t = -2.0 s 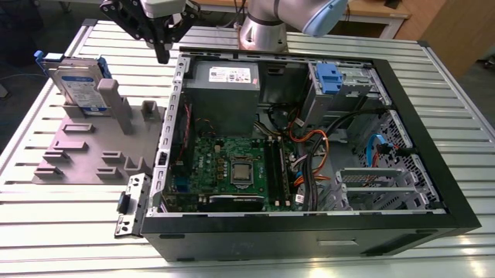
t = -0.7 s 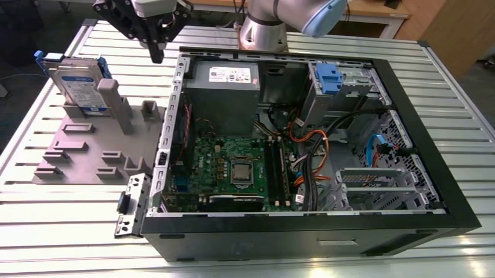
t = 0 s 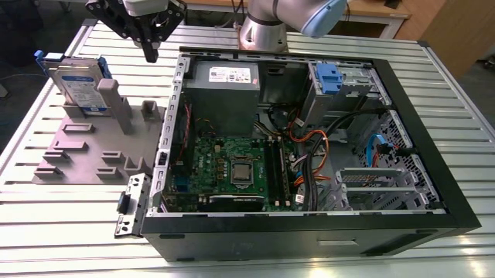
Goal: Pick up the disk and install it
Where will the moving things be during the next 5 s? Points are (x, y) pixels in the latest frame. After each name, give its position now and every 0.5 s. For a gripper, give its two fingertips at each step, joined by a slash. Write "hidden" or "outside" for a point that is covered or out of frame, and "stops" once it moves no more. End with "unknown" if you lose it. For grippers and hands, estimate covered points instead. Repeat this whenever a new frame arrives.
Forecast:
gripper: (156, 58)/(156, 58) (153, 58)/(152, 58) (152, 58)/(152, 58) (152, 58)/(151, 58) (151, 58)/(150, 58) (150, 58)/(149, 58) (148, 58)/(148, 58) stops

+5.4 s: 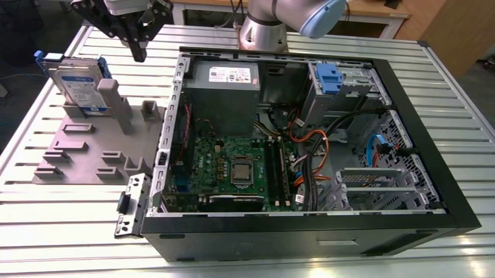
gripper: (144, 57)/(144, 57) (142, 57)/(141, 57) (140, 57)/(140, 57) (140, 57)/(139, 57) (139, 57)/(139, 57) (138, 57)/(137, 57) (137, 57)/(137, 57) (136, 57)/(136, 57) (134, 57)/(134, 57) (133, 57)/(132, 57) (130, 57)/(130, 57)

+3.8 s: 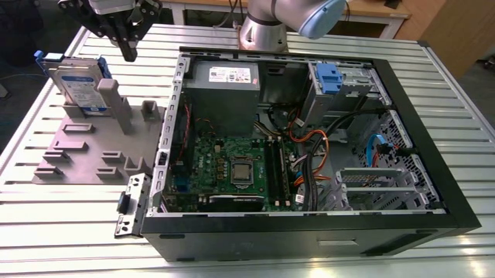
gripper: (135, 57)/(134, 57) (134, 57)/(133, 57) (131, 57)/(131, 57) (129, 57)/(129, 57) (127, 57)/(127, 57) (127, 57)/(127, 57) (127, 57)/(127, 57) (124, 56)/(124, 56) (119, 56)/(119, 56) (118, 55)/(118, 55) (115, 54)/(114, 54)

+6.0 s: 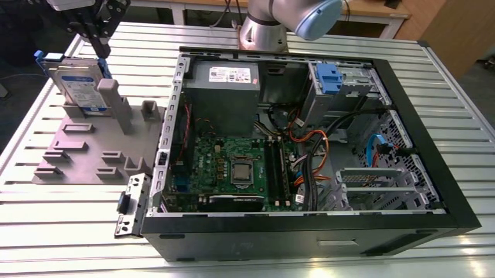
gripper: (108, 53)/(107, 53) (108, 53)/(107, 53) (107, 53)/(107, 53) (103, 53)/(103, 53) (97, 50)/(96, 50) (84, 49)/(83, 49) (75, 48)/(75, 48) (75, 48)/(75, 48) (75, 48)/(74, 48) (73, 48)/(73, 48) (70, 46)/(70, 46)

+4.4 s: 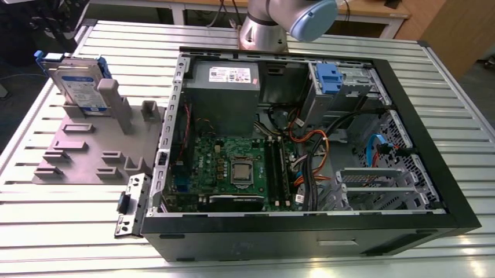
gripper: (74, 48)/(73, 48) (71, 46)/(71, 46) (65, 45)/(65, 45) (56, 46)/(55, 46) (48, 46)/(48, 46) stops

